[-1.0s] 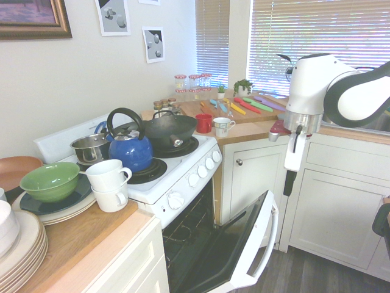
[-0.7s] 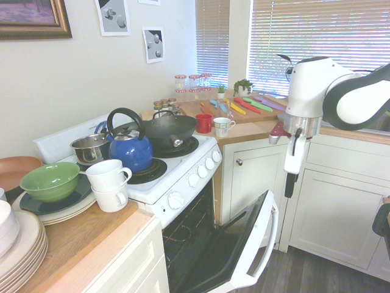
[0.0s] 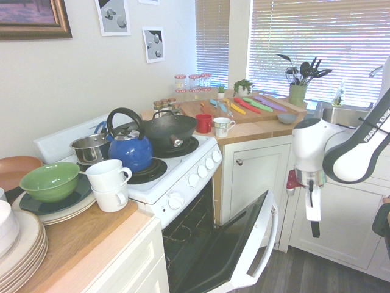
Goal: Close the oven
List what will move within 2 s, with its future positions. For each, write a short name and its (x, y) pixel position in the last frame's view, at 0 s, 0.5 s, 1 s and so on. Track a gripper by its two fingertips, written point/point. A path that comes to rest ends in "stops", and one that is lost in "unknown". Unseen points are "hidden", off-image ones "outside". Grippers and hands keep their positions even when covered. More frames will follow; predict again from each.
white oven door: (228, 252) (228, 252) (228, 252) (216, 248) (199, 242)
gripper: (278, 270)/(266, 289) outside outside (221, 281)/outside (190, 257)/(174, 271)

